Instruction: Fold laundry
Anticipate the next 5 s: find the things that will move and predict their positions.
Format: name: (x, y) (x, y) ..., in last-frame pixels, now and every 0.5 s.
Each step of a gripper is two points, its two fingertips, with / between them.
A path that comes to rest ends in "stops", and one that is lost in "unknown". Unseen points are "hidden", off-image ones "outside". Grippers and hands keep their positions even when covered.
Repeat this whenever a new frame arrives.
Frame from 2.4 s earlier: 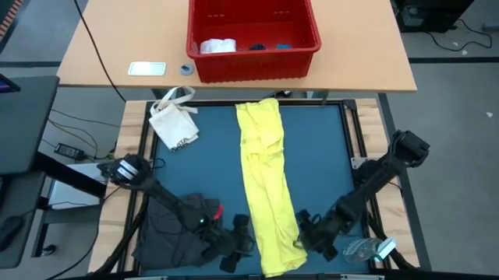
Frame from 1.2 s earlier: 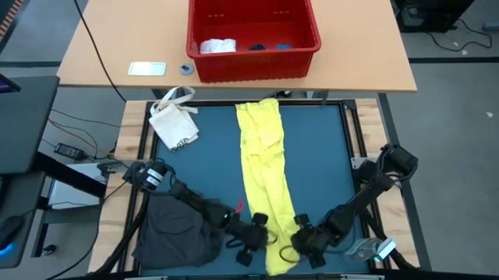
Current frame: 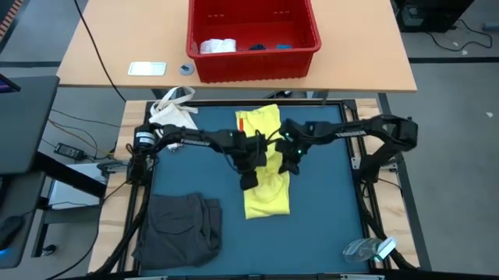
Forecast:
yellow shirt: (263, 162) (263, 162) (263, 162) (263, 162) (263, 162) (263, 162) (263, 163) (268, 175) (271, 171) stops
robot's left gripper: (255, 184)/(255, 185) (245, 167)/(247, 172) (259, 186)/(256, 192) (264, 178)/(264, 184) (256, 154)/(257, 160) (256, 195)/(256, 202) (252, 207)/(252, 218) (259, 225)/(259, 226) (256, 184)/(256, 184) (252, 167)/(254, 172) (260, 186)/(259, 196)
robot's right gripper: (278, 173)/(278, 172) (277, 162)/(281, 158) (281, 179)/(282, 173) (286, 179)/(289, 174) (286, 185)/(287, 177) (284, 210)/(280, 200) (282, 215)/(280, 203) (288, 229)/(288, 228) (285, 188)/(285, 187) (286, 177)/(288, 172) (287, 182)/(288, 175)

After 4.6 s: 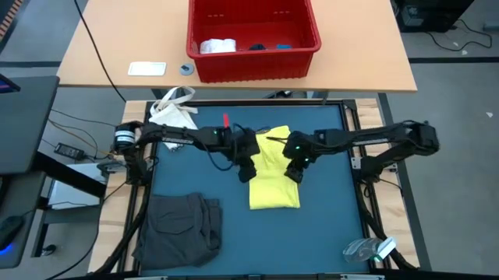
yellow shirt: (271, 168) (271, 168) (271, 168) (271, 168) (278, 180) (281, 185) (286, 169) (289, 157) (289, 154) (288, 160) (283, 173)
robot's left gripper: (254, 165)/(256, 171) (262, 196)/(261, 205) (261, 196)/(262, 205) (261, 202)/(261, 211) (260, 205)/(261, 210) (266, 208)/(266, 209) (268, 154)/(268, 154) (267, 128)/(269, 131) (256, 99)/(257, 102) (258, 109)/(260, 112) (256, 161)/(260, 164)
robot's right gripper: (285, 176)/(287, 170) (287, 189)/(287, 182) (288, 193)/(290, 186) (288, 204)/(288, 193) (290, 210)/(291, 204) (298, 213)/(298, 213) (299, 166)/(300, 166) (300, 142)/(305, 141) (287, 143)/(291, 142) (292, 148)/(294, 147) (281, 179)/(282, 179)

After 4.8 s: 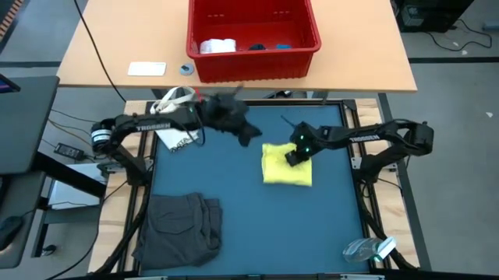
yellow shirt: (287, 164) (276, 187) (276, 187) (272, 187) (269, 187) (258, 189) (222, 200) (179, 218) stops
robot's left gripper: (259, 130)/(262, 134) (250, 189)/(254, 191) (244, 185)/(253, 186) (249, 179)/(258, 179) (252, 175)/(256, 176) (254, 174)/(254, 174) (214, 184)/(214, 185) (160, 205)/(160, 205) (154, 205)/(157, 208) (173, 182)/(176, 187) (191, 192)/(194, 197)
robot's right gripper: (288, 164)/(289, 163) (272, 179)/(273, 178) (295, 172)/(300, 167) (295, 172)/(304, 167) (281, 177)/(288, 174) (269, 183)/(269, 183) (236, 181)/(236, 181) (197, 214)/(197, 214) (199, 222)/(202, 220) (208, 197)/(216, 192) (237, 140)/(244, 131)

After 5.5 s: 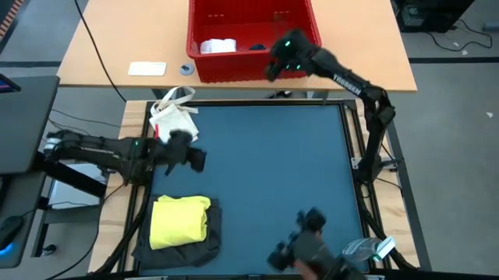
red plastic bin: (253, 36) (253, 36) (254, 38) (264, 51) (270, 67) (266, 70) (262, 72) (262, 72) (262, 72) (262, 72) (255, 76)
white garment: (218, 49) (218, 49) (221, 50) (232, 57) (234, 68) (229, 74) (223, 79) (223, 79) (223, 79) (223, 79) (220, 93)
robot's left gripper: (202, 150)/(207, 153) (196, 79)/(202, 78) (205, 56)/(209, 55) (232, 35)/(238, 39) (218, 51)/(224, 54) (236, 90)/(241, 93) (254, 95)/(257, 98) (244, 75)/(248, 78) (216, 77)/(221, 80) (214, 83)/(219, 86) (231, 96)/(235, 100)
robot's right gripper: (267, 64)/(275, 57) (287, 34)/(296, 29) (287, 56)/(295, 52) (289, 82)/(295, 77) (284, 95)/(290, 90) (291, 86)/(299, 82) (288, 88)/(293, 84) (286, 92)/(290, 86) (283, 100)/(285, 96) (279, 146)/(280, 142) (297, 133)/(300, 130)

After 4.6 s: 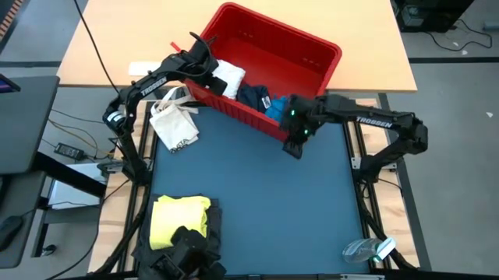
red plastic bin: (262, 72) (253, 77) (244, 82) stops
white garment: (223, 79) (219, 96) (214, 113) (214, 116) (214, 116) (215, 106) (225, 71) (255, 110) (294, 137) (283, 178) (278, 187)
white tote bag: (174, 124) (175, 133) (177, 143) stops
robot's left gripper: (215, 85)/(220, 88) (235, 100)/(239, 103) (239, 97)/(243, 102) (217, 89)/(222, 93) (205, 102)/(215, 108) (211, 108)/(213, 110) (220, 45)/(221, 47) (246, 91)/(247, 93) (281, 131)/(282, 133) (272, 186)/(275, 198) (261, 160)/(267, 177)
robot's right gripper: (283, 151)/(284, 147) (302, 126)/(305, 123) (295, 109)/(298, 107) (295, 86)/(299, 83) (291, 87)/(295, 84) (291, 86)/(295, 84) (286, 89)/(291, 87) (296, 91)/(303, 89) (311, 103)/(317, 98) (313, 110)/(318, 105) (303, 128)/(306, 122)

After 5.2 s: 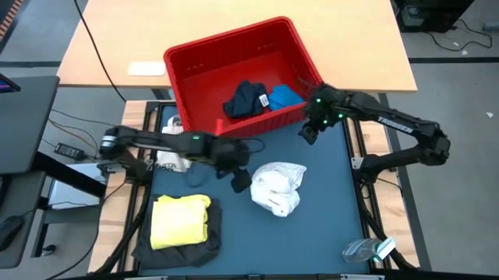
red plastic bin: (242, 82) (243, 73) (248, 45) stops
white garment: (278, 187) (278, 187) (278, 187) (278, 187) (276, 189) (273, 196) (267, 202) (261, 196) (260, 181) (259, 167) (258, 158)
robot's left gripper: (241, 161)/(249, 176) (228, 134)/(235, 143) (227, 79)/(234, 86) (245, 107)/(250, 114) (250, 164)/(253, 172) (242, 194)/(245, 204) (241, 190)/(243, 200) (241, 188)/(243, 199) (246, 191)/(248, 203) (245, 158)/(245, 158) (228, 142)/(231, 146)
robot's right gripper: (298, 136)/(302, 130) (288, 132)/(292, 128) (291, 83)/(297, 81) (294, 147)/(296, 143) (305, 179)/(305, 171) (297, 177)/(297, 174) (296, 204)/(296, 204) (279, 161)/(279, 161) (279, 158)/(279, 157) (277, 122)/(277, 122) (286, 136)/(293, 132)

